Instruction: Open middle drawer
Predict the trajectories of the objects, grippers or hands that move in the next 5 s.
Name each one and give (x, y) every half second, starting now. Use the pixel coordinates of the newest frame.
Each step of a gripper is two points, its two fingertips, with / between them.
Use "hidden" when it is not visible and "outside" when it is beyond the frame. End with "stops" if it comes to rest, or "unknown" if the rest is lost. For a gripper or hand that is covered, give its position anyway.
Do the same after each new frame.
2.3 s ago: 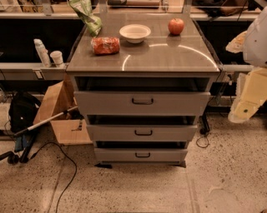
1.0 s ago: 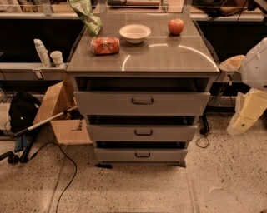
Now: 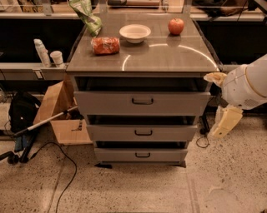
robot gripper: (204, 77)/(211, 136) (205, 85)/(210, 142) (205, 92)/(210, 148) (205, 99)/(208, 152) (202, 102)/(205, 153) (199, 106)/(202, 154) (193, 106)/(197, 151) (188, 105)/(193, 150) (186, 104)/(191, 149) (186, 110)/(190, 155) (186, 116)/(189, 161)

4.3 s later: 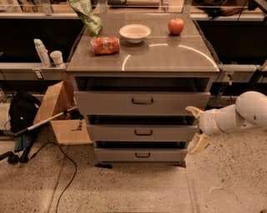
robot gripper: (186, 108)/(190, 153) (186, 114)/(189, 159) (185, 118)/(187, 162) (183, 120)/(184, 164) (181, 124)/(181, 166) (178, 127)/(178, 166) (176, 125)/(175, 162) (175, 123)/(173, 158) (174, 121)/(170, 155) (171, 119)/(168, 152) (170, 119)/(166, 149)

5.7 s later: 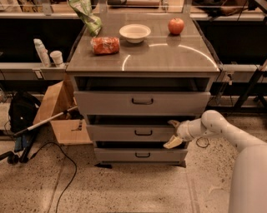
grey drawer with black handle: (142, 129) (142, 131) (142, 134) (142, 134) (142, 134) (142, 137) stops
robot gripper: (169, 121)/(164, 146) (167, 127)/(164, 143) (166, 132)/(164, 140) (166, 132)/(164, 140) (166, 134)/(164, 141) (166, 139)/(165, 146) (166, 141)/(165, 148) (166, 141)/(165, 148) (166, 135)/(164, 148) (166, 129)/(163, 149) (165, 129)/(163, 147)

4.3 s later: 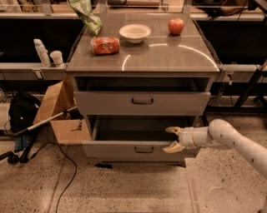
grey drawer with black handle: (142, 138) (142, 138) (142, 138) (142, 138) (142, 138) (142, 138) (142, 139) (142, 142) (142, 144) stops
robot gripper: (166, 130)/(163, 149) (165, 129)/(163, 148) (165, 128)/(163, 147) (164, 130)/(163, 143) (163, 133)/(163, 134) (161, 132)/(161, 134) (161, 135)/(161, 137) (162, 139)/(162, 141) (164, 144)/(164, 145) (165, 149)/(165, 151) (163, 146)/(163, 148)

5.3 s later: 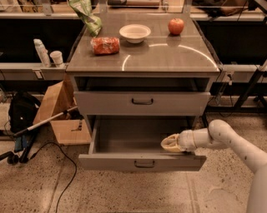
grey drawer with black handle: (142, 145) (142, 146) (142, 147) (142, 148) (142, 149) (142, 150) (142, 151) (142, 151) stops
robot gripper: (161, 143)/(161, 145) (162, 147)/(162, 149) (163, 150)/(163, 151) (164, 151)/(164, 153) (165, 153)/(165, 154) (168, 155)/(168, 156) (171, 156)/(171, 158) (170, 158)/(170, 160) (170, 159)/(170, 161) (170, 159)/(170, 163) (169, 158)/(169, 164)

